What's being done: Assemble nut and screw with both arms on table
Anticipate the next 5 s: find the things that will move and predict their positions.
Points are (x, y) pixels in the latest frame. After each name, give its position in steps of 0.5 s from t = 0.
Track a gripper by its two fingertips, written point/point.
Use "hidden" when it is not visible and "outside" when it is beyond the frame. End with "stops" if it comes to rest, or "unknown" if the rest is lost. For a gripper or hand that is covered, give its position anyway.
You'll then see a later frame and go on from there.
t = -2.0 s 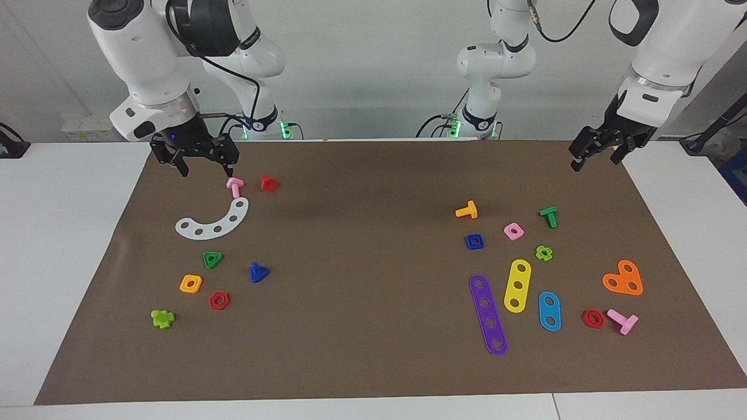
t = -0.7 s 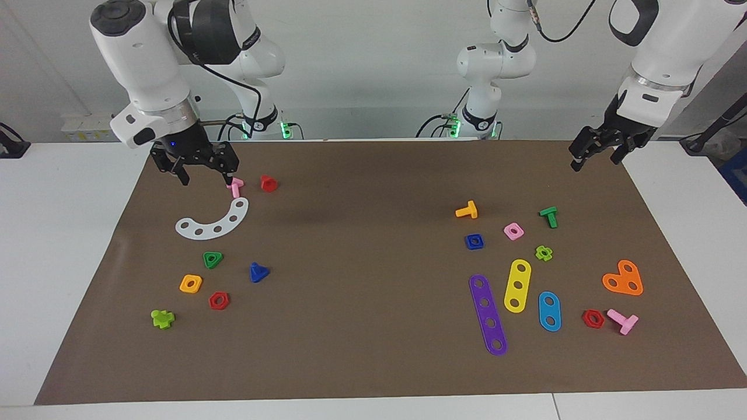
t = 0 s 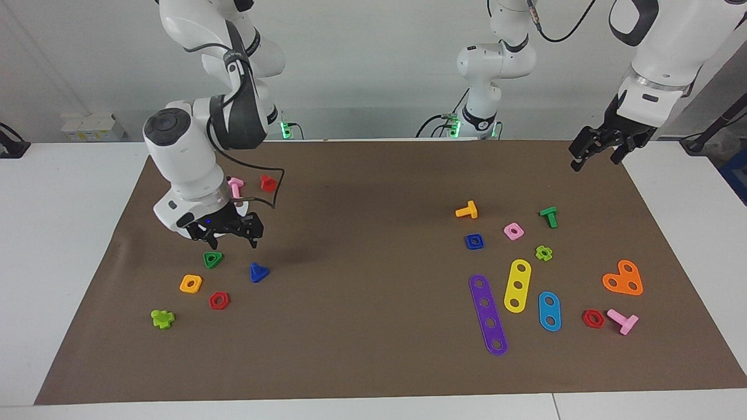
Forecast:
blue triangle-head screw: (259, 273) (259, 273) (259, 273) (264, 272) (305, 255) (351, 236) (376, 226) (383, 224) stops
robot's left gripper: (578, 167)/(616, 160) (578, 167)/(616, 160) (577, 167)/(615, 160) (557, 166)/(597, 163) (525, 181)/(564, 181) (491, 228)/(526, 229) (471, 240)/(501, 239) (458, 247)/(485, 246) (462, 247)/(488, 246) (464, 246)/(489, 245) (471, 245)/(486, 244)
robot's right gripper: (216, 245)/(252, 244) (234, 268)/(266, 267) (243, 271)/(272, 269) (252, 272)/(260, 271) (298, 253)/(305, 253) (346, 235)/(352, 235) (373, 223)/(380, 224) (378, 219)/(389, 221) (345, 221)/(377, 227) (284, 227)/(319, 231) (215, 215)/(253, 217)

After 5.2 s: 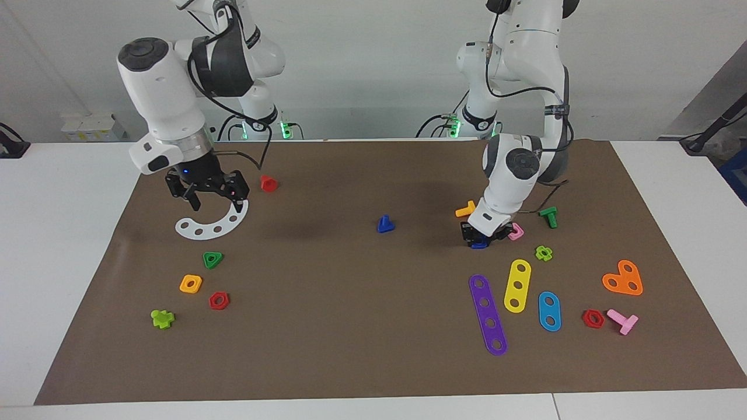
blue square nut: (479, 241) (472, 244) (434, 234) (403, 223) (390, 212) (388, 211) (388, 213) stops
robot's left gripper: (471, 244)/(486, 244) (466, 248)/(481, 248) (423, 239)/(439, 240) (394, 225)/(409, 226) (379, 215)/(395, 216) (380, 214)/(395, 214) (378, 217)/(393, 217) stops
robot's right gripper: (198, 207)/(238, 209) (183, 183)/(224, 186) (188, 179)/(229, 181) stops

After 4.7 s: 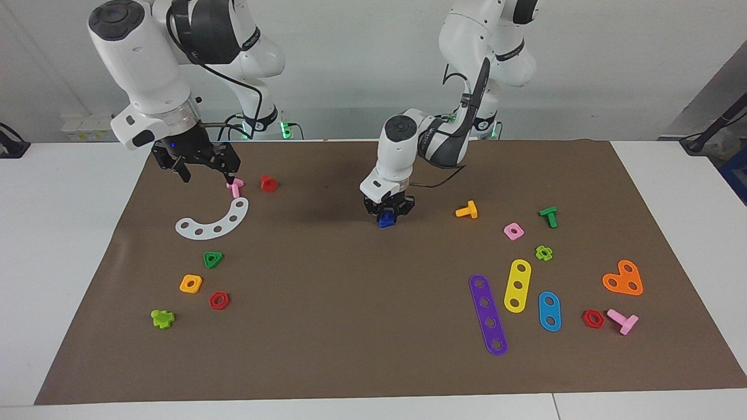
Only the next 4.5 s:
robot's left gripper: (378, 220)/(393, 220) (377, 220)/(393, 220) (371, 219)/(400, 220) (397, 231)/(430, 230) (456, 233)/(491, 231) (507, 210)/(544, 207) (525, 191)/(562, 187) (525, 185)/(564, 182) (524, 181)/(563, 179) (526, 178)/(565, 176)

